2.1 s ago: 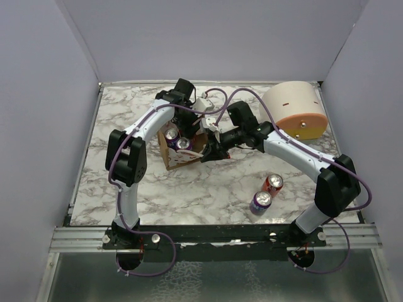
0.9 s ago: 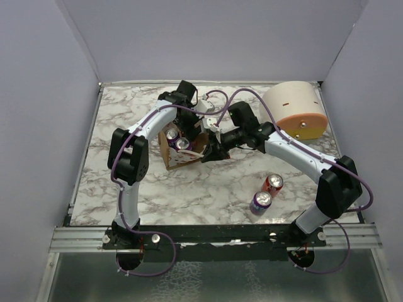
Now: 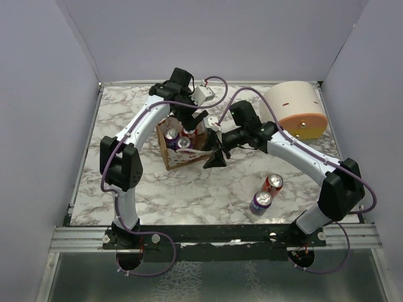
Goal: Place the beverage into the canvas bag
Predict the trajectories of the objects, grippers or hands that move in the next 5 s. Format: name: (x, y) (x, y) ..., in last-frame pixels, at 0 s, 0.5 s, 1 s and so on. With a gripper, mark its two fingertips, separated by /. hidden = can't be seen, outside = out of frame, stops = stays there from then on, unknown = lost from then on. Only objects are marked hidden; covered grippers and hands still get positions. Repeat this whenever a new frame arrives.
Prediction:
canvas bag: (186, 143) (186, 143) (186, 143) (186, 143) (187, 143) (192, 144) (196, 146) stops
red soda can: (190, 135) (190, 135) (190, 135) (190, 135) (191, 135) (196, 138) (200, 140) stops
purple soda can: (172, 138) (172, 138) (172, 138) (172, 138) (173, 139) (177, 141) (181, 142) stops
purple soda can: (184, 147) (184, 147) (184, 147) (184, 147) (185, 147) (189, 150) (192, 152) stops
robot's left gripper: (182, 113)/(194, 129) (182, 103)/(195, 119) (162, 88)/(179, 105) (150, 95)/(169, 110) (150, 103)/(168, 118) (150, 105)/(166, 122) (164, 115)/(175, 134) (179, 136)/(184, 154) (187, 139)/(190, 158) stops
robot's right gripper: (203, 167)/(200, 153) (204, 160)/(201, 143) (204, 138)/(208, 123) (200, 134)/(208, 124) (205, 132)/(206, 131) (213, 140)/(214, 140) (212, 147)/(222, 136) (237, 146)/(248, 130) (264, 163)/(275, 149) (265, 180)/(275, 165) (271, 191)/(281, 177)

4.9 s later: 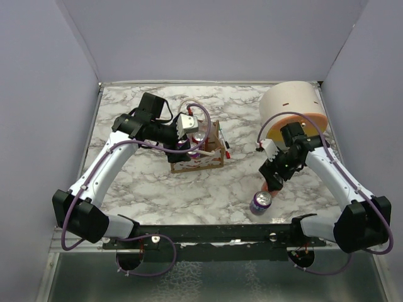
red soda can: (272, 186) (271, 186) (261, 178) (239, 161) (218, 145) (207, 137) (208, 138) (209, 140) (210, 142) (209, 146) (209, 149)
robot's left gripper: (188, 140)/(191, 159) (188, 140)/(191, 159) (189, 140)/(192, 160) (192, 146)/(193, 158) (193, 159)/(193, 161) (194, 165)/(193, 166) stops
robot's right gripper: (269, 189)/(279, 175) (270, 188)/(279, 176) (267, 179)/(275, 167) (250, 138)/(256, 124) (211, 137)/(214, 123) (210, 139)/(215, 126) (217, 137)/(224, 124) (216, 141)/(222, 128) (214, 149)/(218, 135) (212, 151)/(217, 138) (211, 153)/(216, 140)

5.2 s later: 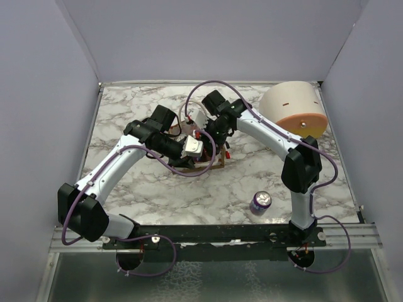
purple soda can: (260, 203) (260, 203) (260, 203) (260, 203) (260, 203) (260, 203) (260, 203) (260, 203) (260, 201) (259, 192) (259, 184)
robot's right gripper: (210, 154)/(215, 141) (210, 157)/(215, 145) (210, 157)/(215, 144) (207, 154)/(213, 137) (209, 144)/(215, 127) (230, 148)/(237, 129) (250, 192)/(251, 169) (260, 209)/(260, 186) (261, 209)/(261, 188) (256, 195)/(259, 179) (248, 184)/(255, 166)

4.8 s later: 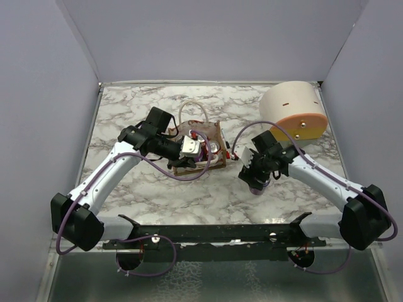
purple soda can: (259, 184) (259, 184) (260, 184) (261, 184) (254, 165) (233, 137) (215, 127) (209, 128) (211, 130) stops
robot's right gripper: (250, 186)/(256, 170) (250, 184)/(258, 165) (257, 187)/(264, 168) (259, 187)/(264, 173) (254, 168)/(260, 154) (240, 140)/(245, 124) (210, 136)/(214, 120) (213, 128)/(219, 114) (213, 131)/(220, 118) stops

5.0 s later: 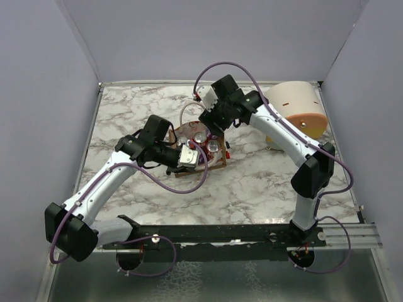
robot's right gripper: (214, 131)/(222, 118) (212, 132)/(221, 119) (210, 133)/(218, 120) (209, 137)/(217, 124) (209, 139)/(216, 127) (209, 141)/(216, 129) (208, 141)/(216, 127) (207, 141)/(215, 127) (207, 137)/(215, 122) (209, 133)/(214, 123) (210, 137)/(215, 128)

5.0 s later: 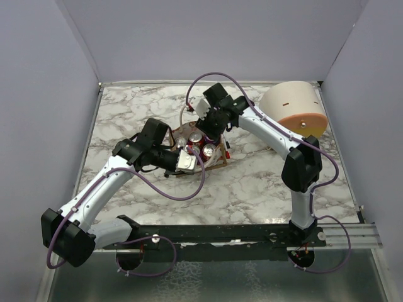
robot's left gripper: (195, 172)/(195, 174) (195, 172)/(194, 174) (195, 172)/(194, 174) (195, 172)/(194, 174) (194, 172)/(194, 174) (194, 165)/(194, 171) (176, 132)/(185, 156) (135, 108)/(159, 122) (114, 101)/(142, 107) (113, 99)/(141, 104) (110, 104)/(138, 110)
robot's right gripper: (210, 137)/(215, 128) (209, 137)/(214, 128) (210, 130)/(214, 122) (209, 129)/(213, 121) (208, 133)/(212, 124) (222, 127)/(229, 117) (249, 119)/(268, 101) (259, 113)/(282, 99) (284, 103)/(312, 95) (294, 103)/(323, 95) (297, 106)/(326, 98)

